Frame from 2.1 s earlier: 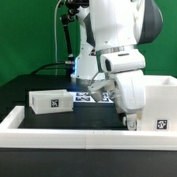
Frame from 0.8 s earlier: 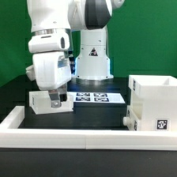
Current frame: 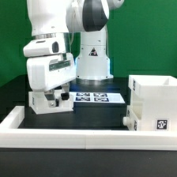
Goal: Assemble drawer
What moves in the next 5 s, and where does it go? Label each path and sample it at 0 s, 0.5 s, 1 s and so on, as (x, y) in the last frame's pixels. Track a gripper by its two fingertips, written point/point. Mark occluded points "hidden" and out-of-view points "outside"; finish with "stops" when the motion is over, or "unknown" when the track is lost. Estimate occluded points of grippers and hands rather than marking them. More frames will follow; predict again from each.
white drawer with knob: (51, 101) (51, 101) (51, 101) (51, 101) (51, 101) (51, 101) (51, 101) (53, 102) (64, 99) (81, 97) (94, 98)
gripper: (54, 106)/(63, 101) (50, 100)/(70, 95) (49, 88)/(69, 86) (53, 90)/(72, 88) (59, 93)/(79, 90) (58, 101)/(77, 97) (55, 104)/(74, 100) (65, 102)/(66, 102) (75, 101)/(76, 100) (86, 97)/(87, 96) (96, 96)/(96, 96)

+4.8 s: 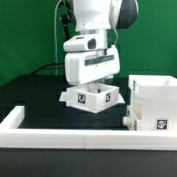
white drawer with knob: (93, 97) (95, 100) (96, 99) (105, 100) (111, 102) (111, 102) (112, 102) (115, 102) (117, 103) stops
gripper: (97, 96)/(98, 95) (94, 98)/(95, 98) (90, 97)/(90, 97) (102, 99)/(102, 99) (102, 101)/(102, 100) (102, 100)/(102, 100) (102, 99)/(102, 99) (104, 99)/(104, 99) (106, 101)/(106, 100) stops

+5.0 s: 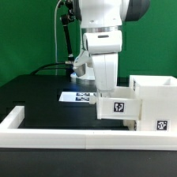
white drawer with knob: (117, 103) (118, 103) (120, 105) (119, 105) (117, 105) (117, 105) (120, 105) (126, 104) (129, 104) stops
gripper: (106, 100)/(106, 99) (106, 100)/(106, 100) (109, 102)/(109, 101) (109, 102)/(108, 102) (107, 102)/(107, 102) (105, 102)/(105, 101) (106, 102)/(106, 102) (111, 102)/(111, 101) (114, 102)/(114, 102) (115, 105)/(111, 98) (116, 91)/(111, 84)

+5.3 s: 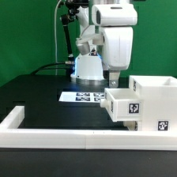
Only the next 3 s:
white drawer with knob: (129, 105) (129, 105) (129, 105) (130, 105) (139, 105) (148, 104) (151, 104)
gripper: (112, 86)/(107, 78) (109, 94)/(102, 85) (97, 101)/(92, 91) (105, 110)/(99, 98) (114, 113)/(108, 101) (129, 114)/(123, 102) (126, 113)/(119, 100)

